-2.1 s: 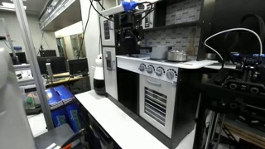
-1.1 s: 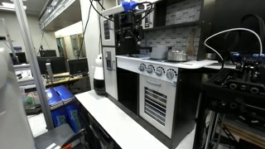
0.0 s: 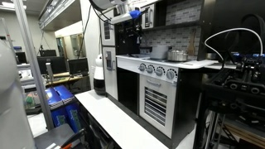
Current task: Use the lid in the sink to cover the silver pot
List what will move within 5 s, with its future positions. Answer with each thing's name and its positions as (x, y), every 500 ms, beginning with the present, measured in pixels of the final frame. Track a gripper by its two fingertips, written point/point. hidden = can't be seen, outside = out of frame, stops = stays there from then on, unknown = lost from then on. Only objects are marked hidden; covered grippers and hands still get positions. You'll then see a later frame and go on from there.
grey pot lid: hidden hidden hidden hidden hidden hidden hidden hidden (138, 46) (137, 43) (139, 39)
black robot gripper: (124, 43)/(140, 43) (125, 48)/(140, 47) (126, 52)/(140, 51) (127, 54)/(139, 53) (129, 55)/(138, 55) (130, 56)/(137, 55) (131, 52)/(137, 51) (133, 48)/(137, 47) (133, 44)/(136, 44) (131, 40)/(134, 39) (131, 36)/(134, 35)

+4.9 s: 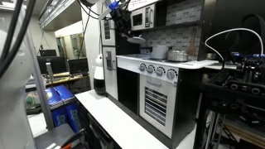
grey pot lid: (136, 40) (146, 35) (157, 29) (170, 33) (175, 40) (175, 44) (177, 47) (177, 48) stops
black robot gripper: (129, 37)/(132, 36) (137, 33)/(141, 31) (146, 28)/(151, 26) (158, 34)/(164, 32) (162, 43)/(170, 42) (164, 46)/(171, 45) (168, 48)/(175, 47) (170, 50)/(177, 49) (172, 52)/(178, 50) (171, 52)/(180, 50) (166, 50)/(178, 47)

